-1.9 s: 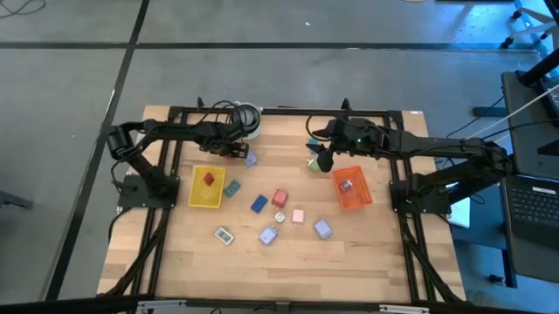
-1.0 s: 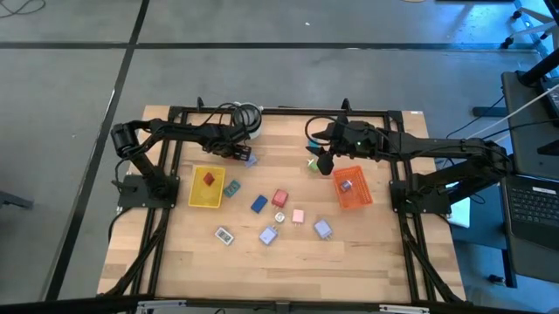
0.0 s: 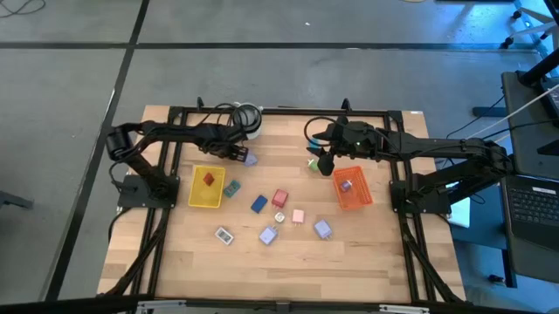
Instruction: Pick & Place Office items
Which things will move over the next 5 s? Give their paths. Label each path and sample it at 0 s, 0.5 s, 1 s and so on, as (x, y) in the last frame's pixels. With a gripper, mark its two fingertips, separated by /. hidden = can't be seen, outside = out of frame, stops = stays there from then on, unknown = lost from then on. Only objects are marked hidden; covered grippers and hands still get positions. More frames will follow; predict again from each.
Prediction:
dark red rectangular brick: (230, 154) (226, 151) (223, 148) (214, 163) (209, 173) hidden hidden hidden hidden hidden hidden
robot's left gripper: (226, 153)/(233, 155) (222, 150)/(229, 152) (217, 152)/(224, 155) (203, 169)/(208, 173) (204, 175)/(209, 182) (205, 181)/(210, 188) (209, 186)/(213, 194) (209, 186)/(213, 194) (209, 184)/(214, 196) (224, 171)/(225, 184) (237, 164)/(230, 173)
robot's right gripper: (307, 148)/(313, 137) (307, 148)/(313, 137) (307, 148)/(313, 137) (306, 152)/(312, 140) (305, 159)/(311, 147) (305, 167)/(311, 154) (305, 170)/(311, 157) (305, 170)/(311, 157) (305, 171)/(311, 158) (306, 176)/(310, 163) (306, 180)/(311, 166)

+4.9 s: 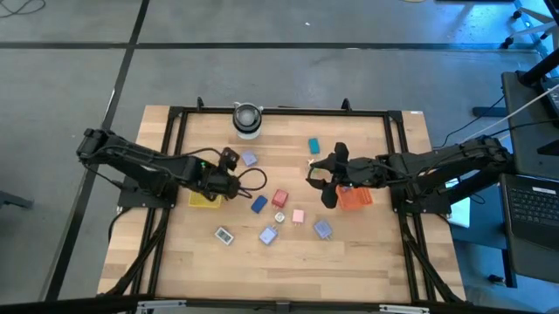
robot's left gripper: (235, 165)/(229, 175) (241, 157)/(233, 166) (252, 155)/(243, 165) (254, 158)/(244, 167) (255, 156)/(245, 165) (255, 157)/(245, 165) (255, 157)/(245, 165) (255, 159)/(244, 166) (251, 159)/(241, 164) (251, 160)/(242, 166) (258, 169)/(251, 177)

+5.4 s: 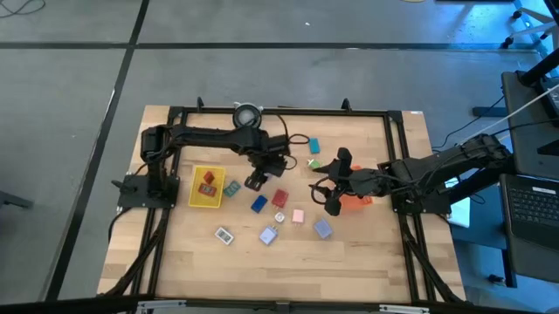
lavender wall charger: (266, 172) (280, 167) (277, 142) (256, 143) (237, 146) (240, 147) (239, 148) (240, 149) (245, 150) (253, 152) (253, 149)
robot's left gripper: (272, 170)/(267, 181) (286, 165)/(282, 176) (282, 136)/(278, 149) (258, 134)/(256, 147) (236, 138)/(234, 149) (239, 140)/(237, 149) (239, 141)/(236, 151) (239, 142)/(235, 152) (245, 142)/(242, 152) (254, 144)/(250, 153) (254, 143)/(249, 152)
robot's right gripper: (310, 184)/(314, 170) (331, 166)/(338, 152) (334, 162)/(341, 149) (318, 162)/(327, 149) (296, 162)/(305, 149) (278, 159)/(286, 147) (256, 159)/(263, 146) (250, 159)/(259, 142) (249, 156)/(259, 140) (251, 152)/(259, 139) (254, 148)/(259, 140)

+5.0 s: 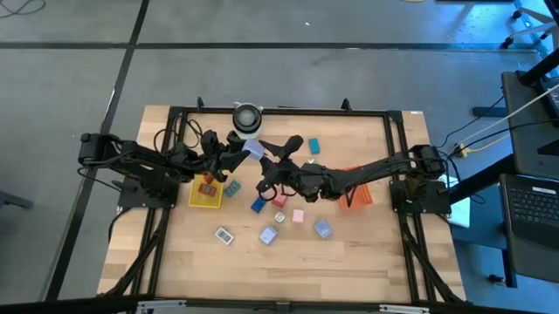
lavender wall charger: (253, 149) (257, 145) (274, 139) (313, 139) (339, 151) (349, 166) (351, 177) (352, 184) (352, 191) (352, 196) (352, 198)
robot's left gripper: (254, 143)/(249, 152) (254, 141)/(248, 151) (247, 138)/(240, 150) (219, 132)/(218, 143) (214, 146)/(214, 155) (215, 151)/(214, 160) (215, 152)/(215, 161) (215, 153)/(215, 162) (215, 153)/(215, 161) (215, 152)/(214, 161) (211, 150)/(208, 161)
robot's right gripper: (254, 148)/(259, 140) (256, 145)/(261, 138) (273, 142)/(278, 134) (314, 141)/(318, 135) (336, 160)/(341, 156) (351, 176)/(357, 172) (356, 189)/(362, 186) (361, 199)/(367, 195) (356, 202)/(365, 195) (353, 197)/(363, 190) (333, 168)/(343, 160)

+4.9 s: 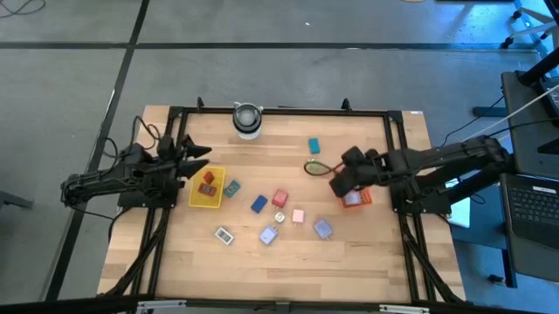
robot's left gripper: (211, 150)/(209, 160) (216, 151)/(213, 162) (221, 152)/(219, 163) (221, 152)/(219, 163) (221, 153)/(220, 164) (221, 153)/(220, 164) (221, 153)/(220, 164) (222, 154)/(220, 164) (222, 154)/(220, 165) (222, 154)/(220, 165) (213, 153)/(210, 164)
robot's right gripper: (335, 174)/(346, 166) (325, 160)/(335, 151) (319, 163)/(327, 154) (314, 167)/(322, 158) (312, 168)/(319, 159) (310, 167)/(318, 158) (311, 167)/(317, 160) (309, 173)/(317, 164) (311, 170)/(316, 164) (310, 167)/(314, 162) (318, 147)/(323, 141)

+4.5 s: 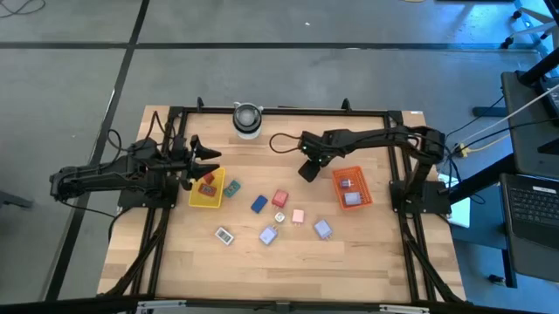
small green charger: hidden hidden hidden (347, 171) (349, 182) (348, 186) (346, 187) (345, 189) (344, 191) hidden hidden
robot's left gripper: (222, 154)/(220, 165) (213, 153)/(210, 164) (212, 153)/(208, 165) (212, 153)/(208, 164) (212, 153)/(209, 164) (212, 149)/(210, 161) (214, 145)/(215, 157) (214, 152)/(213, 163) (213, 160)/(208, 171) (213, 164)/(207, 176) (213, 164)/(207, 176)
robot's right gripper: (310, 167)/(314, 162) (318, 147)/(323, 141) (336, 157)/(341, 151) (342, 178)/(346, 173) (348, 188)/(353, 183) (345, 193)/(351, 189) (343, 194)/(350, 189) (342, 195)/(350, 188) (338, 188)/(346, 182) (324, 191)/(332, 182) (324, 206)/(333, 199)

